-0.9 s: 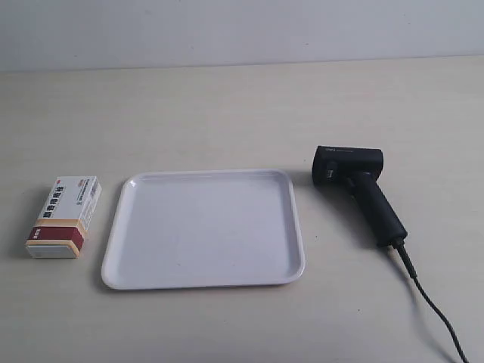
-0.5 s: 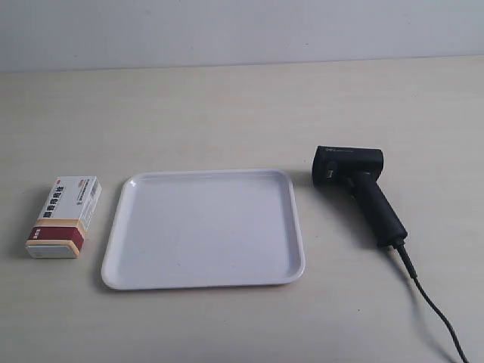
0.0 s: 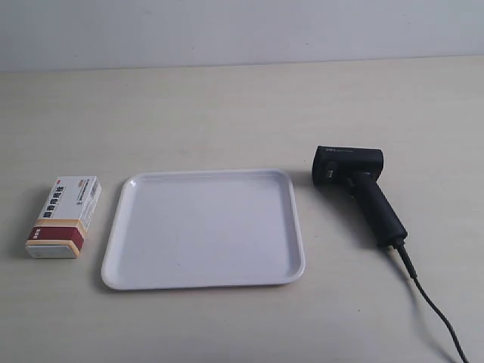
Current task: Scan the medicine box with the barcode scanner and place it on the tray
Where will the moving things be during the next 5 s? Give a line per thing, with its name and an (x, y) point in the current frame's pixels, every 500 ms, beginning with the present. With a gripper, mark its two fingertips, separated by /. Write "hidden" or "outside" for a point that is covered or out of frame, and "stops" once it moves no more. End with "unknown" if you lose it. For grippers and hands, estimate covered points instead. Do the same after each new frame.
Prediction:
white and red medicine box: (64, 216) (64, 216) (65, 215) (67, 214) (109, 140) (184, 154) (186, 162) (188, 169) (190, 176) (203, 204) (203, 209)
black barcode scanner: (361, 191) (361, 191) (361, 191) (361, 191) (361, 191) (361, 191) (364, 190) (372, 186) (380, 182) (373, 190) (372, 192)
robot's left gripper: outside outside (28, 201)/(95, 215) (51, 209)/(87, 219) (107, 116)/(133, 147) (171, 141)/(182, 182) (173, 144)/(183, 185) (174, 152)/(183, 192) (175, 160)/(184, 200) (197, 197)/(206, 237) (200, 187)/(214, 245)
robot's right gripper: outside outside outside outside (436, 162)/(448, 163) (336, 179)/(392, 174) (343, 186)/(390, 182) (349, 170)/(387, 161) (358, 178)/(396, 166) (351, 191)/(387, 183) (344, 193)/(393, 184)

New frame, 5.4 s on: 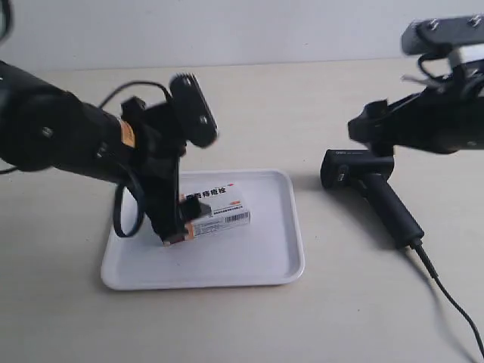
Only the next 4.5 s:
robot's left gripper: (183, 147)/(207, 212) (69, 102)/(71, 103) (9, 192)/(11, 194) outside outside outside stops
robot's right gripper: (353, 124)/(411, 116) outside outside outside outside outside outside outside outside outside

